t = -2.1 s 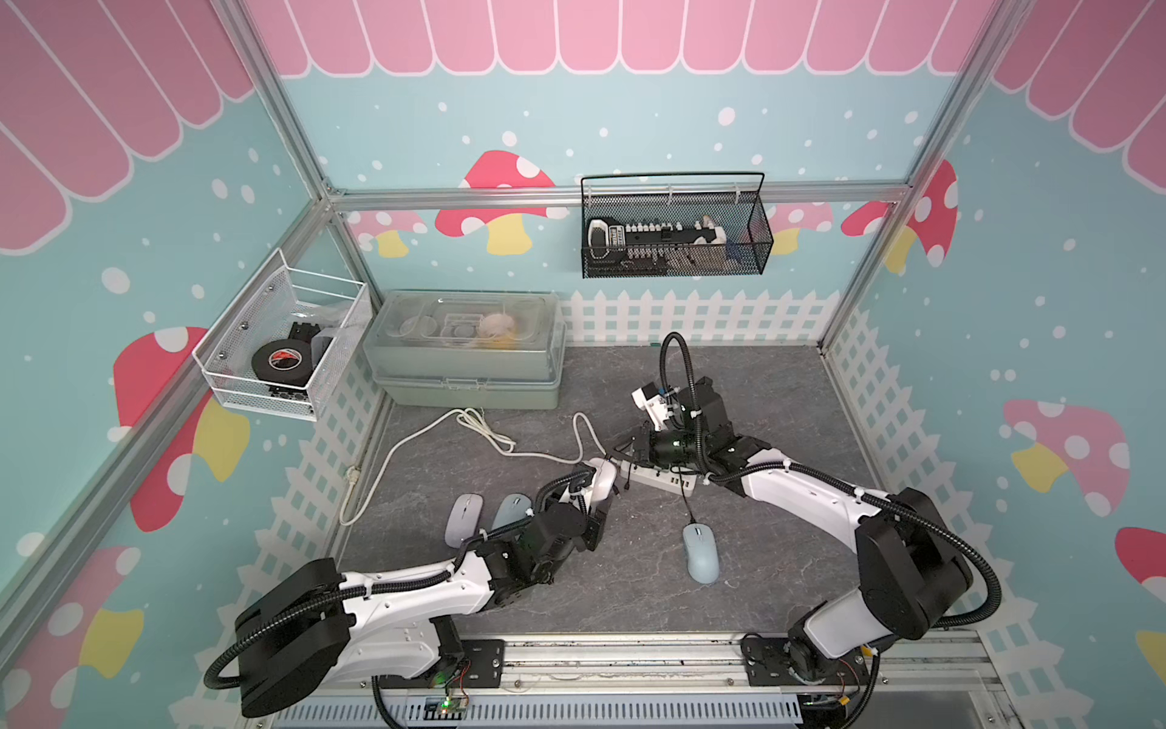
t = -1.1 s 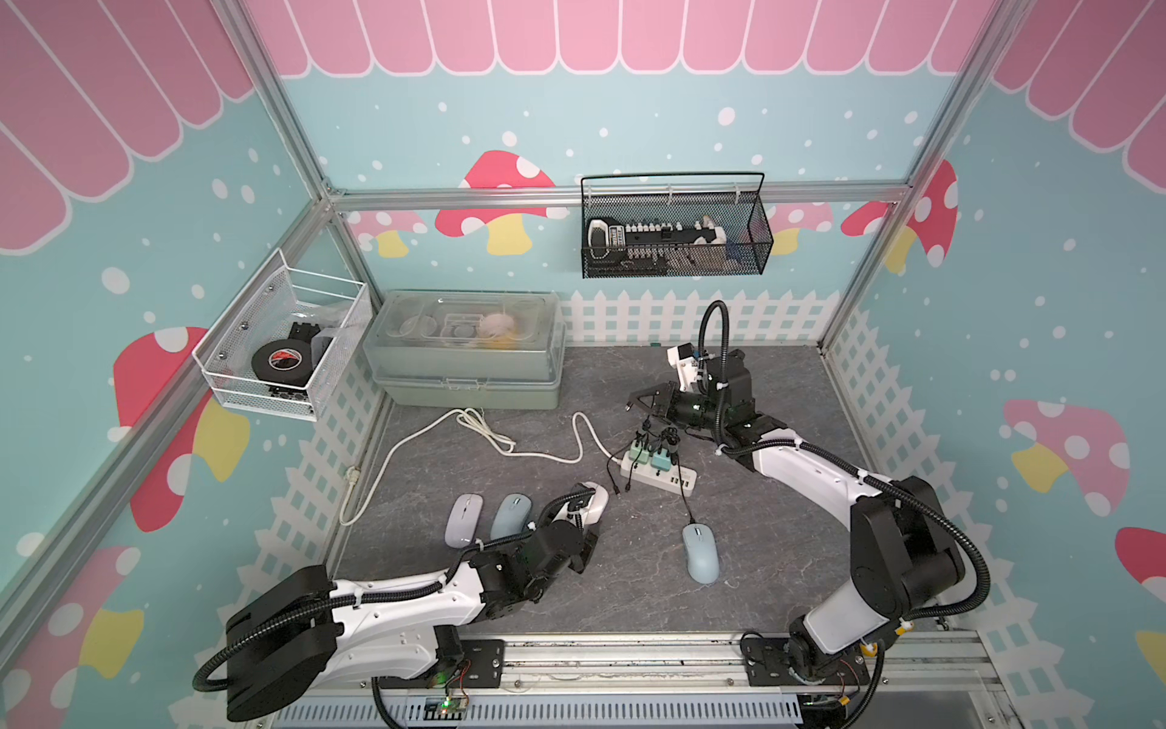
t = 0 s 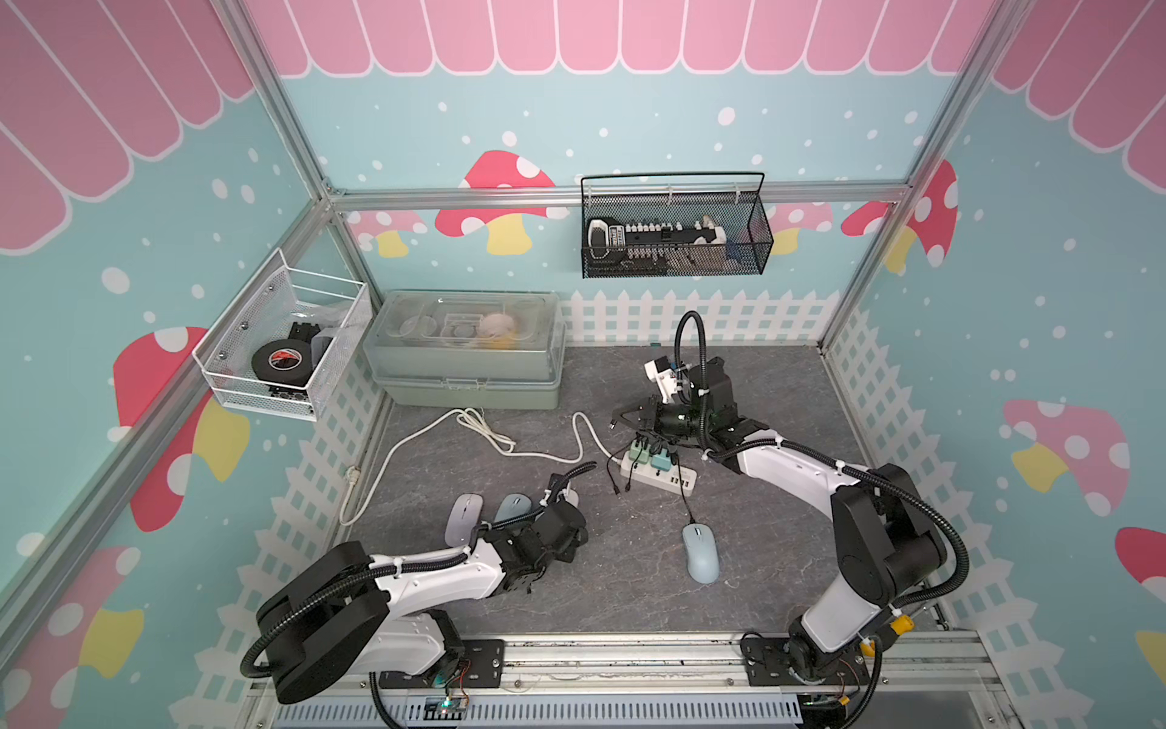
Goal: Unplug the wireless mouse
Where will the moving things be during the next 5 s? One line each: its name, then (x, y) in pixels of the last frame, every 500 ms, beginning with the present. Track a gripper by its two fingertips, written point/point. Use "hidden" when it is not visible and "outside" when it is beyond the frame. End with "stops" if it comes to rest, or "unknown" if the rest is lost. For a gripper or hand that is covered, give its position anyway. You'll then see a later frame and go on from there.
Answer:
robot's left gripper: (551, 520)/(575, 525) (556, 523)/(579, 527) (554, 521)/(585, 526) (543, 519)/(575, 524) (542, 516)/(577, 521) (543, 502)/(580, 510) (541, 498)/(579, 505) (556, 496)/(592, 504) (567, 491)/(603, 500) (575, 491)/(610, 500) (578, 492)/(612, 502)
robot's right gripper: (614, 414)/(614, 414) (614, 417)/(614, 417) (614, 418)/(614, 418) (613, 420)/(614, 421) (613, 421)/(614, 421) (604, 434)/(617, 439) (604, 450)/(622, 453) (607, 467)/(628, 470) (621, 473)/(645, 475) (646, 471)/(673, 470) (654, 459)/(682, 457)

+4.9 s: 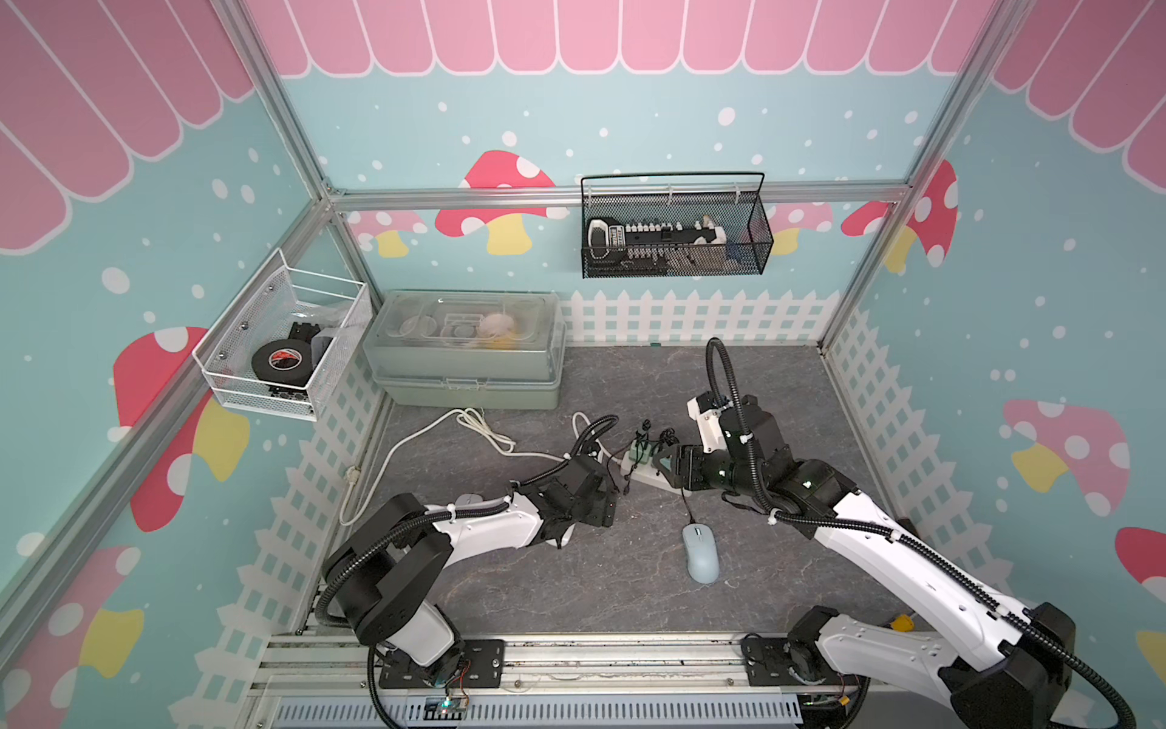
light blue wireless mouse: (701, 552) (701, 552) (701, 552) (700, 552) (698, 552) (693, 552) (673, 550) (634, 539) (620, 530) stops
robot's left gripper: (579, 491)/(614, 500) (576, 492)/(611, 500) (563, 495)/(600, 504) (604, 496)/(638, 515) (592, 480)/(628, 497) (574, 474)/(612, 487) (569, 471)/(607, 482) (564, 475)/(602, 486) (562, 478)/(601, 488) (596, 492)/(630, 512) (619, 507)/(651, 533)
robot's right gripper: (654, 459)/(682, 457) (658, 461)/(686, 459) (656, 461)/(684, 459) (674, 474)/(703, 473) (695, 553)/(724, 555) (684, 560)/(714, 564) (664, 552)/(689, 557) (624, 539)/(648, 544) (627, 521)/(653, 522) (674, 489)/(708, 491) (699, 452)/(734, 461)

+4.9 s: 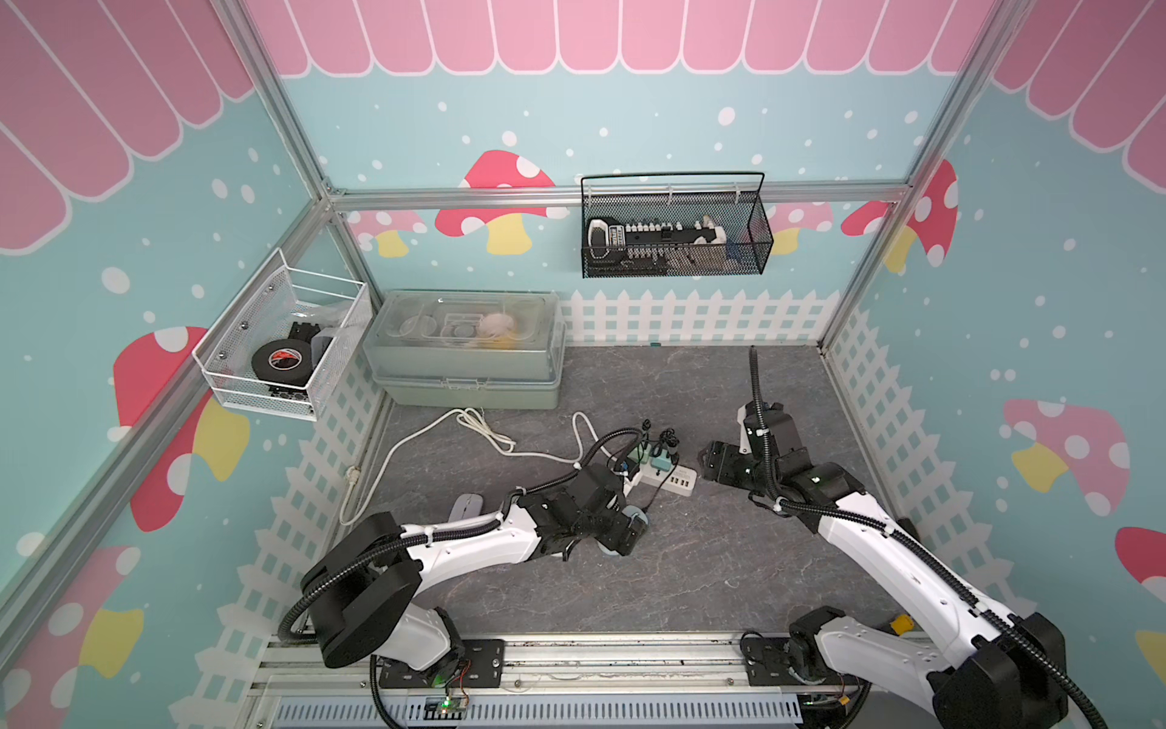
light blue wireless mouse: (623, 530) (627, 529) (629, 529) hidden hidden (632, 510) (635, 508) (638, 503) stops
robot's right gripper: (700, 456)/(735, 465) (698, 449)/(731, 459) (698, 449)/(730, 459) (695, 452)/(727, 463) (693, 453)/(725, 463) (683, 449)/(709, 460) (672, 467)/(688, 477) (655, 476)/(667, 484) (649, 477)/(656, 483) stops

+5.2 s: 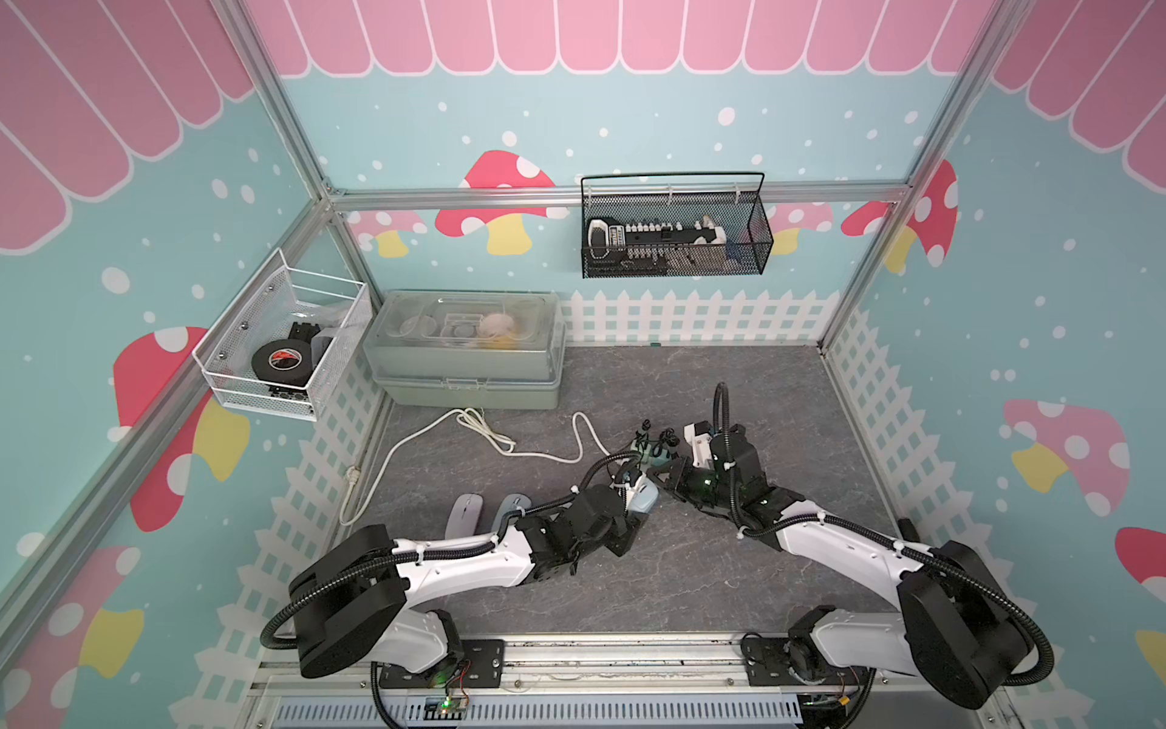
light blue wireless mouse: (639, 498) (639, 496) (639, 497) (635, 500) (632, 504) (630, 505) (630, 505) (630, 505) (622, 512) (613, 520) (609, 525)
robot's left gripper: (625, 502)/(645, 517) (624, 500)/(645, 514) (624, 500)/(645, 515) (621, 505)/(642, 520) (616, 507)/(636, 523) (614, 506)/(634, 522) (613, 506)/(634, 522) (614, 507)/(635, 523) (613, 507)/(634, 522) (608, 509)/(629, 524) (591, 524)/(611, 539)
robot's right gripper: (648, 472)/(649, 473) (647, 468)/(648, 469) (647, 468)/(647, 469) (644, 474)/(645, 475) (646, 472)/(647, 472) (645, 470)/(646, 471) (646, 472)/(647, 473) (647, 473)/(648, 474) (646, 471)/(647, 471) (651, 466)/(652, 467) (667, 446)/(668, 447)

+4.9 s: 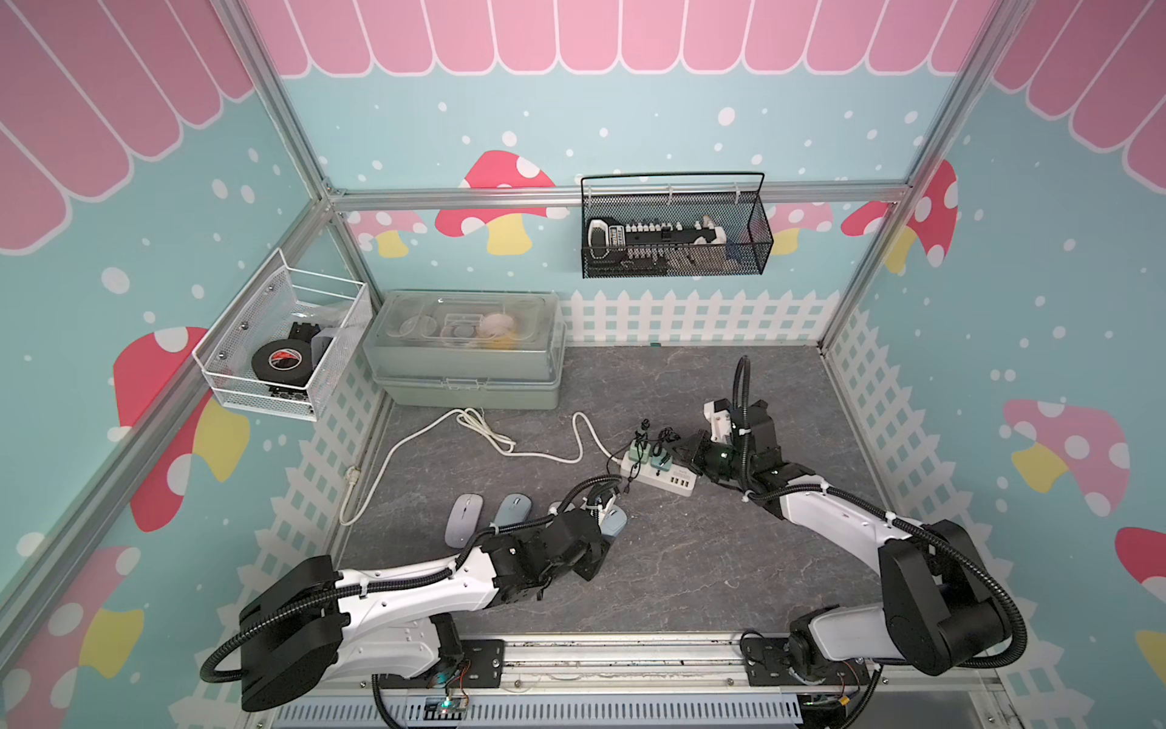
black charging cable: (676, 452) (675, 452) (674, 452) (673, 453) (672, 454) (672, 454) (672, 454) (671, 461) (669, 468) stops
robot's left gripper: (591, 525)/(612, 540) (593, 516)/(614, 531) (599, 530)/(623, 537) (590, 535)/(615, 537) (594, 537)/(619, 540) (596, 540)/(623, 544) (596, 543)/(628, 548) (594, 515)/(632, 523) (575, 480)/(614, 484) (586, 465)/(616, 460) (610, 455)/(633, 448)
robot's right gripper: (667, 447)/(668, 447) (665, 448)/(666, 449) (661, 449)/(661, 449) (659, 452)/(660, 453) (658, 452)/(659, 452) (658, 452)/(659, 453) (658, 453)/(659, 454) (659, 461)/(663, 464) (665, 472)/(681, 481) (696, 468)/(714, 476) (680, 459)/(693, 468)

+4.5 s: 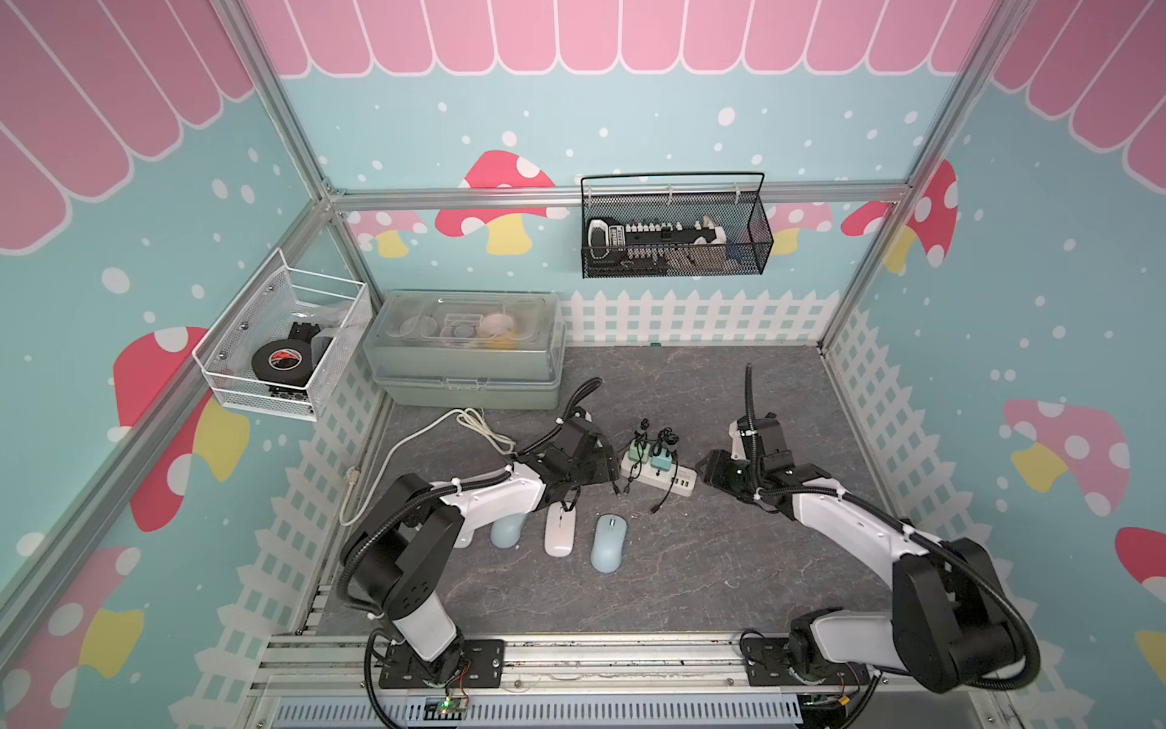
robot's left gripper: (589, 464)/(618, 459) (610, 455)/(632, 448) (615, 451)/(615, 451) (608, 460)/(608, 460) (628, 441)/(628, 441) (639, 434)/(639, 434) (639, 422)/(641, 421) (630, 415)/(640, 413) (630, 430)/(630, 430) (641, 445)/(641, 445) (645, 448)/(645, 448)
robot's right gripper: (696, 467)/(714, 476) (679, 459)/(692, 467) (674, 458)/(684, 466) (672, 462)/(683, 470) (675, 472)/(684, 479) (668, 479)/(678, 486) (669, 479)/(681, 488) (687, 476)/(702, 484) (703, 471)/(721, 477) (701, 470)/(720, 477) (693, 471)/(712, 478)

